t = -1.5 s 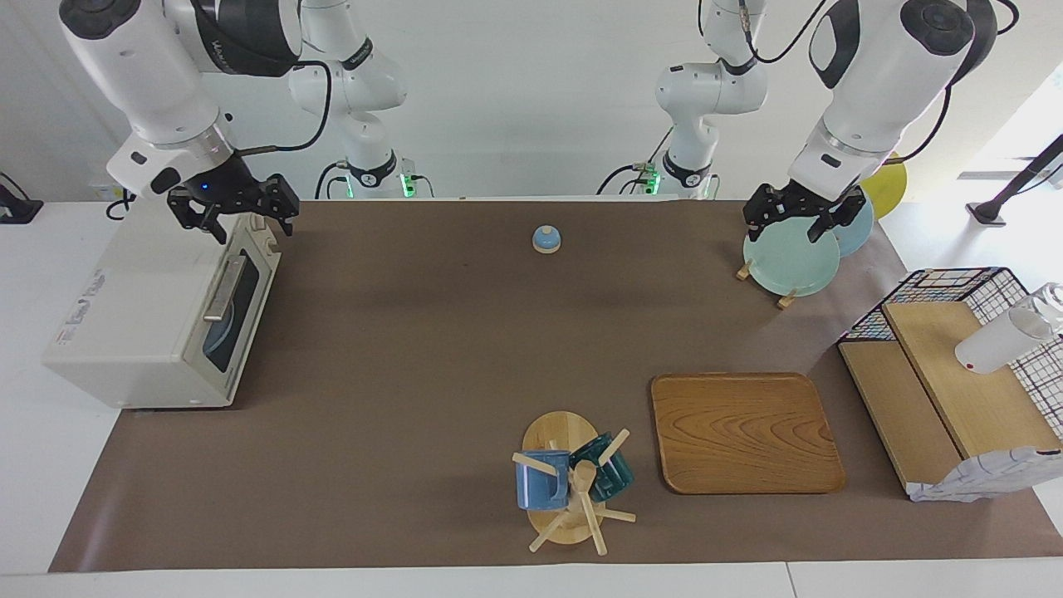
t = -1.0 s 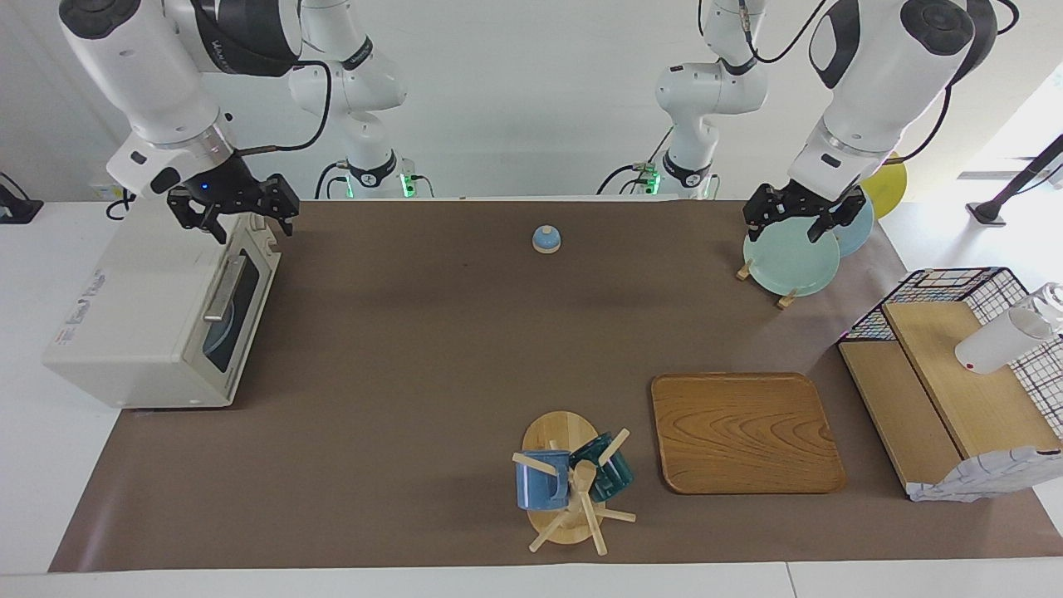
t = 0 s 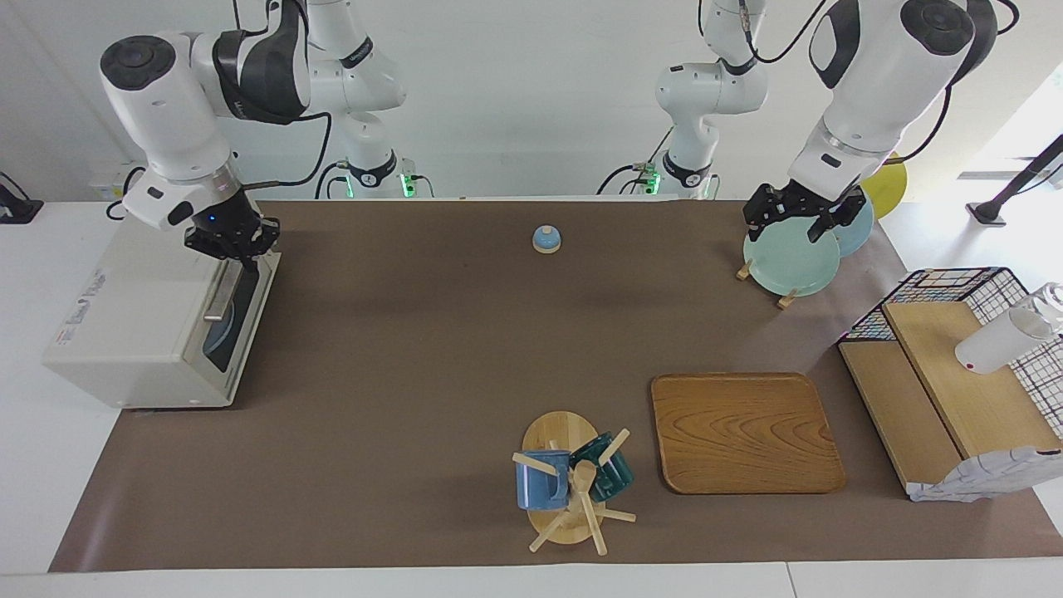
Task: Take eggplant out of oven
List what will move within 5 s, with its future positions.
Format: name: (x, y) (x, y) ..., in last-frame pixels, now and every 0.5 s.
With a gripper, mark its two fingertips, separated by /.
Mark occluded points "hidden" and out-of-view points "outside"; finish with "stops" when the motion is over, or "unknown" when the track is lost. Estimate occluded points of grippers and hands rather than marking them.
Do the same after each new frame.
toaster oven door: (237, 314) (237, 314) (237, 314) (237, 314) (241, 314) (250, 312) (276, 323) (289, 334) stops
light blue plate: (211, 321) (211, 321) (211, 321) (211, 321) (211, 321) (211, 321) (223, 322) (233, 324) stops
dark purple eggplant: hidden hidden hidden hidden hidden (193, 331) (211, 328) (223, 327) (235, 326) stops
robot's right gripper: (249, 268)/(255, 268) (234, 277)/(235, 277) (226, 278)/(227, 278) (227, 284)/(227, 284) (229, 285)/(230, 285) (265, 297)/(265, 297) (318, 331)/(319, 331) (334, 349)/(334, 349) (350, 347)/(350, 347) (304, 313)/(322, 312) (288, 315)/(302, 313)

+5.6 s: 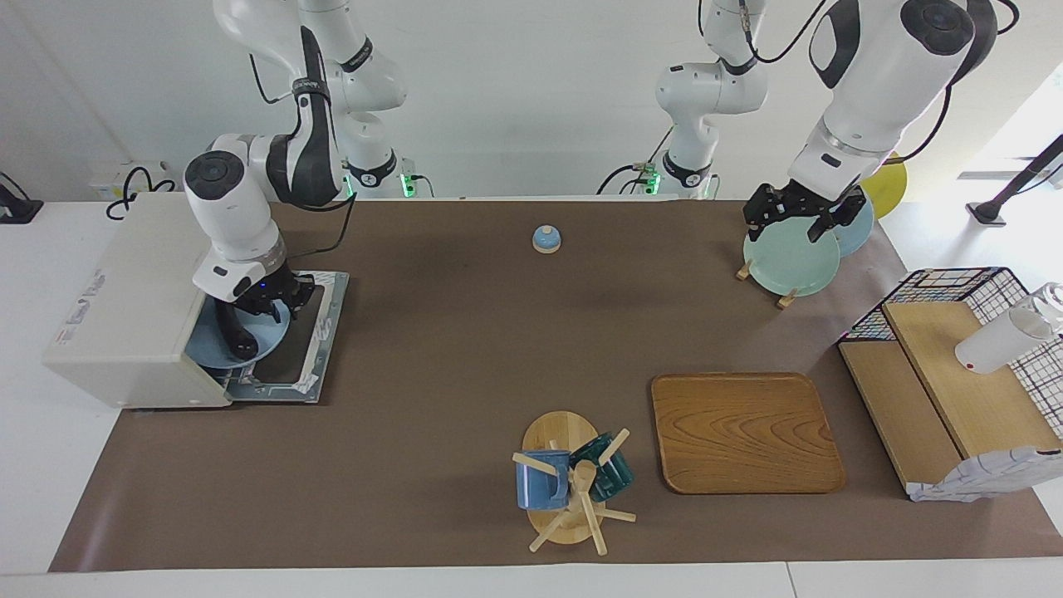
light blue plate: (239, 326) (239, 330) (288, 328) (411, 313) (503, 319) (531, 324) stops
dark purple eggplant: (236, 326) (236, 328) (266, 337) (398, 322) (489, 328) (520, 330) stops
robot's left gripper: (756, 238)/(812, 237) (756, 238)/(812, 237) (756, 238)/(812, 237) (756, 238)/(812, 237) (756, 238)/(812, 237) (759, 238)/(814, 237) (764, 239)/(819, 237) (749, 249)/(799, 238) (641, 298)/(678, 277) (557, 344)/(589, 320) (517, 357)/(548, 333)
robot's right gripper: (278, 320)/(293, 317) (282, 323)/(293, 320) (324, 310)/(325, 310) (467, 295)/(468, 295) (551, 315)/(552, 314) (573, 313)/(575, 312) (551, 311)/(578, 306) (440, 318)/(443, 318) (371, 337)/(371, 337) (340, 342)/(340, 342) (337, 345)/(338, 345)

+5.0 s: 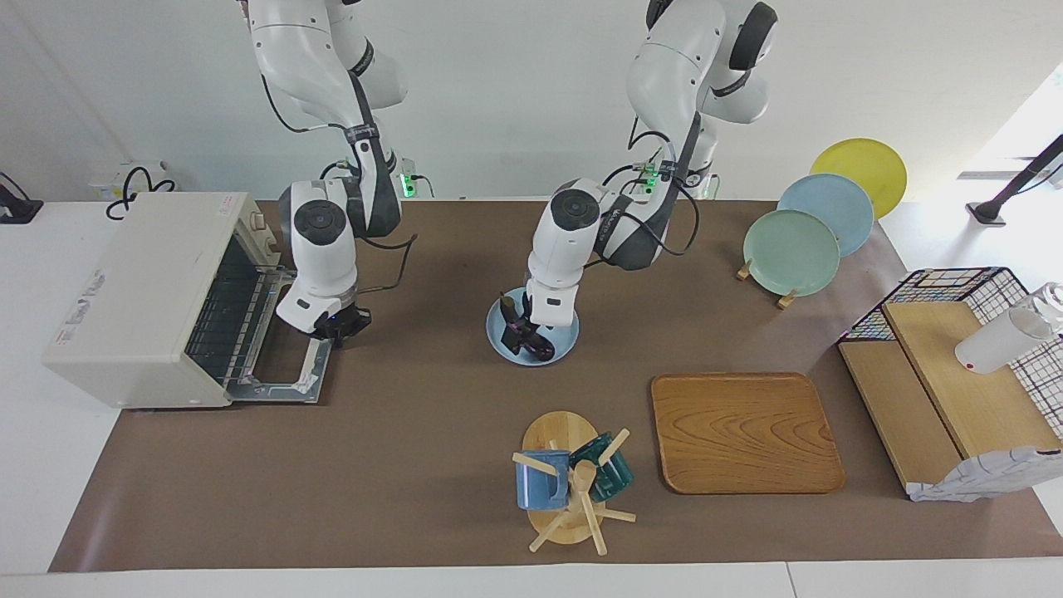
toaster oven door: (291, 336) (263, 317) (238, 314) stops
dark purple eggplant: (525, 331) (526, 331) (531, 332) (621, 343) (765, 379) (758, 426) stops
robot's left gripper: (516, 357)/(547, 333) (513, 350)/(542, 328) (524, 348)/(536, 339) (617, 354)/(632, 346) (759, 387)/(776, 384) (752, 435)/(770, 432) (741, 427)/(784, 422) (792, 330)/(846, 321) (787, 231)/(840, 222) (773, 230)/(824, 223) unknown
robot's right gripper: (337, 345)/(338, 345) (295, 316)/(295, 316) (222, 288)/(223, 288) (240, 244)/(240, 244) (245, 250)/(291, 243) (212, 238)/(273, 234) stops

